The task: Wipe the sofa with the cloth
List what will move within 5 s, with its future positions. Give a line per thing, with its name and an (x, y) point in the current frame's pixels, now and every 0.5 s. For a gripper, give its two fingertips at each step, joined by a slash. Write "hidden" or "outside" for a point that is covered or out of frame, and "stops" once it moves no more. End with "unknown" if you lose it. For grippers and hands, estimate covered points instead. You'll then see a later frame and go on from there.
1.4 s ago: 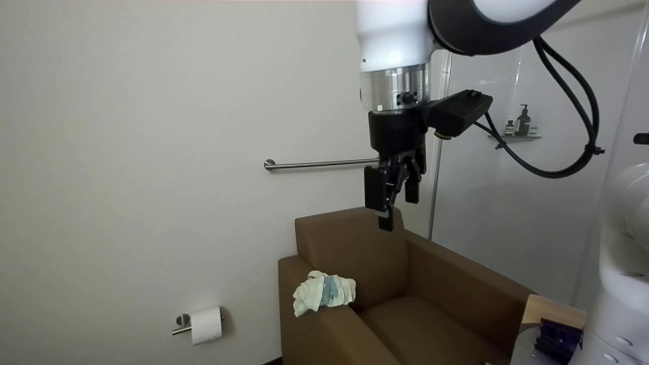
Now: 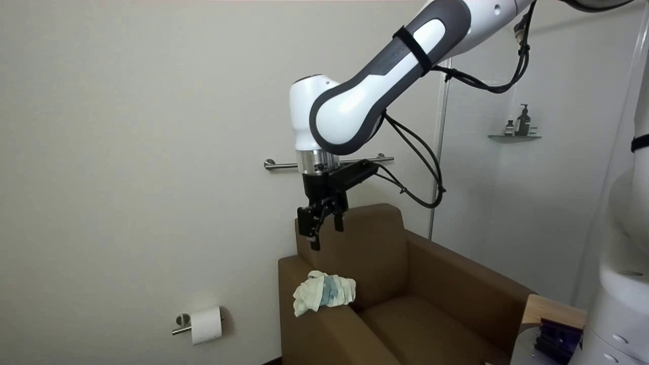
gripper: (339, 231)/(317, 248) (335, 231)/(312, 249) (324, 235)/(296, 246) (334, 246)/(308, 254) (327, 246)/(301, 252) (341, 258)/(316, 261) (351, 279)/(328, 281) (343, 271)/(321, 272) (335, 263)/(312, 265) (334, 273)/(311, 278) (335, 284)/(311, 290)

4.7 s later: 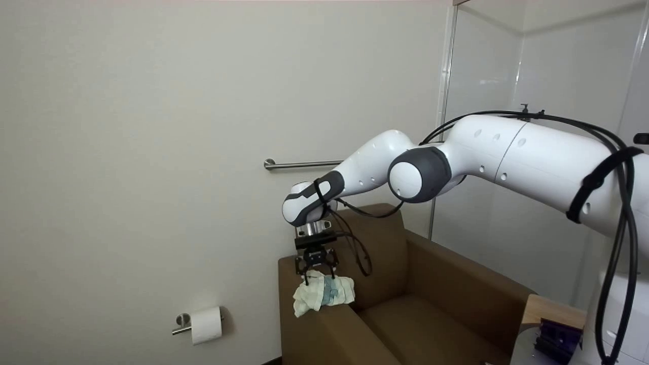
gripper: (333, 278)/(310, 284) (334, 287)/(311, 292) (334, 292)/(317, 296) (332, 292)/(324, 294) (332, 291)/(323, 293) (336, 284)/(315, 289) (337, 288)/(317, 294) (328, 292)/(319, 294) (326, 293)/(322, 294) (322, 289)/(318, 290) (316, 285)/(313, 286)

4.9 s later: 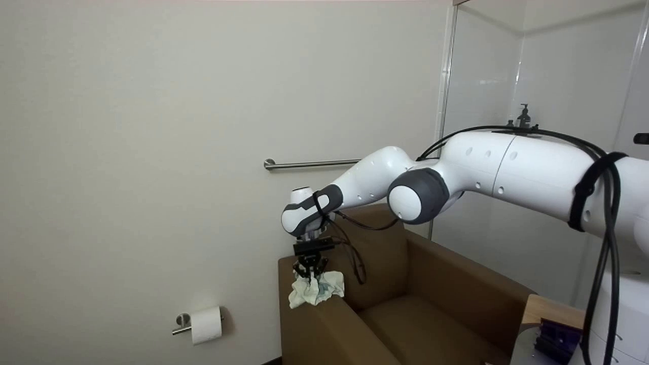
white and teal cloth: (315, 288) (310, 282) (305, 276) (307, 277) (310, 278) (312, 280) (324, 294) (336, 309) (332, 305) (321, 295) (306, 277)
gripper: (316, 285)/(313, 286) (313, 281)/(310, 282) (307, 266)/(303, 267) (313, 271)/(310, 272) (311, 271)/(308, 271) (312, 271)/(308, 272) (322, 281)/(319, 282) (337, 307)/(334, 308) (333, 303)/(329, 304) (321, 290)/(318, 291) (307, 270)/(304, 270)

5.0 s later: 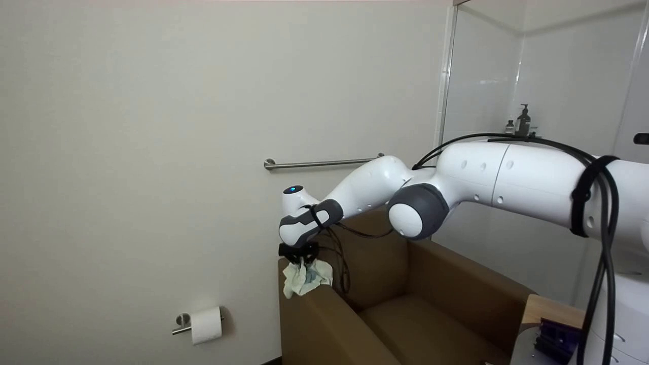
white and teal cloth: (306, 277) (302, 264) (302, 255) (321, 272) (334, 302) (336, 306) (325, 297) (308, 285) (292, 273) (289, 259) (299, 249)
gripper: (307, 270)/(304, 270) (297, 262)/(293, 262) (300, 243)/(297, 244) (319, 262)/(316, 263) (335, 301)/(331, 302) (335, 303)/(332, 304) (325, 294)/(322, 295) (308, 280)/(305, 280) (291, 262)/(287, 262) (282, 248)/(279, 248) (296, 234)/(292, 234)

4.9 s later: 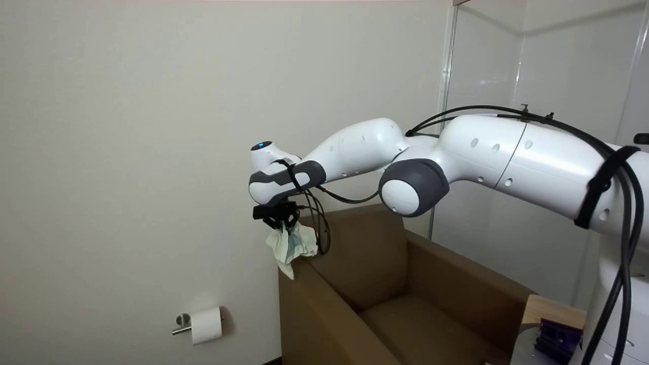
white and teal cloth: (292, 245) (317, 261) (348, 304) (337, 298) (327, 291) (315, 282) (300, 261) (305, 272) (312, 287) (318, 303) (322, 305)
gripper: (289, 235)/(286, 235) (316, 248)/(312, 249) (345, 295)/(341, 296) (350, 308)/(347, 309) (330, 295)/(327, 296) (317, 274)/(314, 275) (299, 251)/(296, 252) (293, 259)/(290, 259) (310, 274)/(307, 275) (317, 291)/(314, 292) (327, 300)/(324, 301)

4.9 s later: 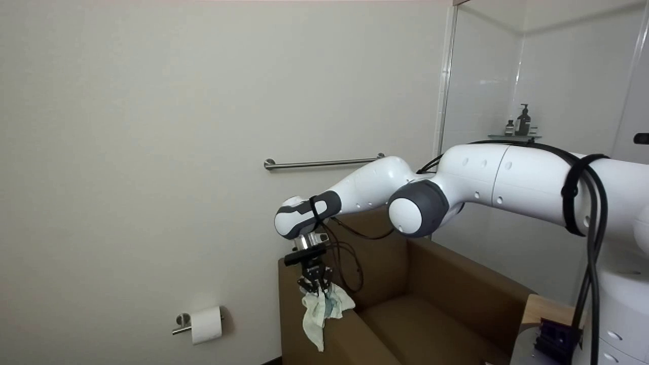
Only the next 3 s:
white and teal cloth: (323, 307) (314, 291) (312, 287) (310, 284) (308, 281) stops
gripper: (327, 301)/(324, 302) (318, 286)/(314, 286) (311, 272)/(308, 273) (313, 272)/(309, 272) (320, 273)/(305, 274) (314, 261)/(291, 262) (317, 253)/(293, 259)

